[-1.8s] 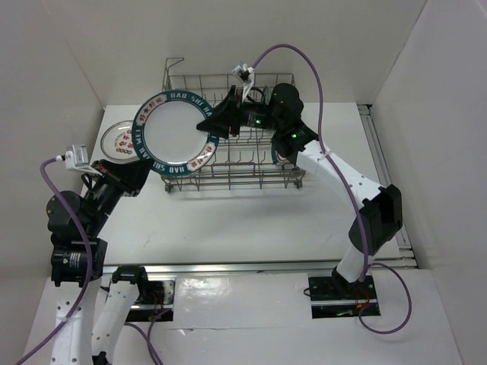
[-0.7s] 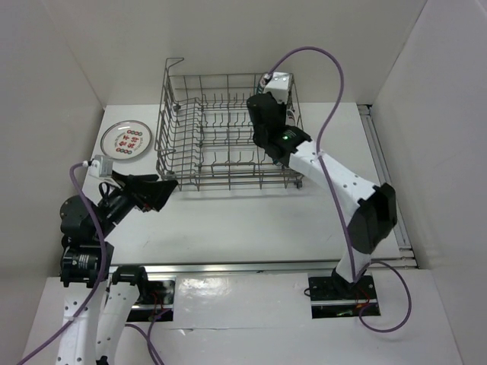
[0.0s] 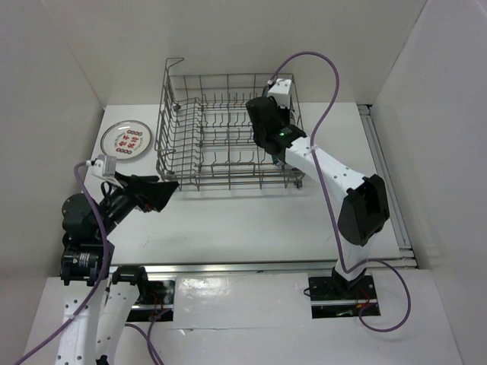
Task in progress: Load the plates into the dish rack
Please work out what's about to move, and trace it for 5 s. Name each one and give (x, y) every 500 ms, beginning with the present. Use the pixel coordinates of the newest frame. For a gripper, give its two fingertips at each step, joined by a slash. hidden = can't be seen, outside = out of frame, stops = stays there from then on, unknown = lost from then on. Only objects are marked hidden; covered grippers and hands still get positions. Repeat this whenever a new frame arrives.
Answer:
white plate with red characters: (126, 140) (126, 140) (126, 140) (126, 140) (126, 140) (126, 140) (126, 140) (126, 140) (126, 140) (126, 139) (131, 129)
robot's left gripper: (158, 177)/(177, 181) (148, 180)/(169, 177) (135, 189)/(157, 177) (115, 204)/(134, 184) (122, 206)/(128, 182) (135, 192)/(135, 172) (139, 169)/(138, 150) (138, 163)/(134, 143) (136, 158)/(133, 142) (136, 157)/(135, 151) (132, 152)/(132, 151)
robot's right gripper: (287, 117)/(288, 117) (282, 132)/(283, 132) (263, 136)/(290, 138) (240, 126)/(277, 125) (234, 172)/(274, 161) (216, 212)/(253, 193) (214, 224)/(250, 203) (211, 231)/(245, 208) (211, 231)/(244, 207) (215, 228)/(248, 205) (217, 227)/(251, 204)

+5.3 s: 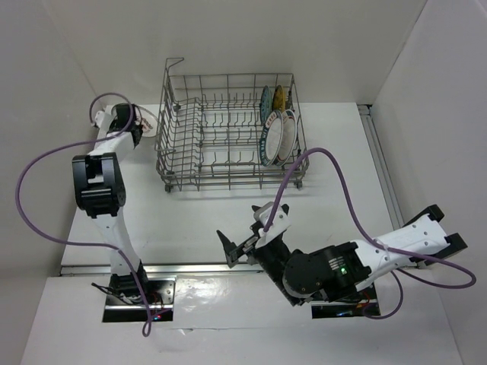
white plate with red characters: (135, 122) (89, 78) (116, 86) (181, 128) (184, 139) (191, 140) (197, 140) (200, 133) (229, 116) hidden hidden
robot's left gripper: (133, 135)/(133, 134) (91, 105)/(93, 103) (101, 101)/(103, 101) (151, 145)/(153, 145) (155, 155)/(156, 155) (161, 156)/(163, 156) (167, 151)/(168, 152) (171, 149)/(172, 149) (159, 159)/(178, 164) (158, 179)/(178, 183) (159, 183)/(178, 188)
robot's right gripper: (218, 229)/(251, 206) (227, 222)/(260, 201) (218, 133)/(257, 115) (207, 99)/(254, 85) (234, 58)/(271, 56) (283, 94)/(295, 95) (239, 127)/(247, 111) (219, 137)/(220, 136) (245, 123)/(247, 123) (266, 124)/(268, 124) (269, 124)/(271, 125)

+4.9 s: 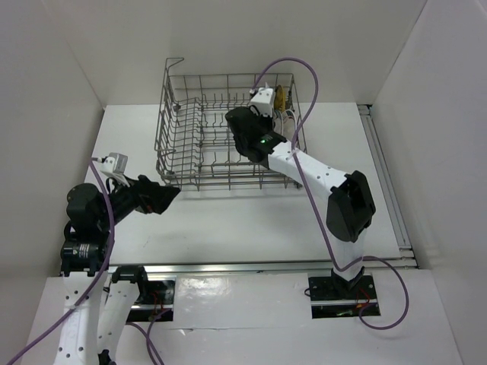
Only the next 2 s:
robot's left gripper: (159, 183)/(178, 188) (159, 183)/(178, 188) (158, 184)/(178, 188) (157, 184)/(177, 187) (139, 183)/(163, 182)
robot's right gripper: (272, 123)/(274, 123) (265, 127)/(267, 127) (257, 139)/(270, 140) (242, 135)/(271, 136) (303, 155)/(340, 158)

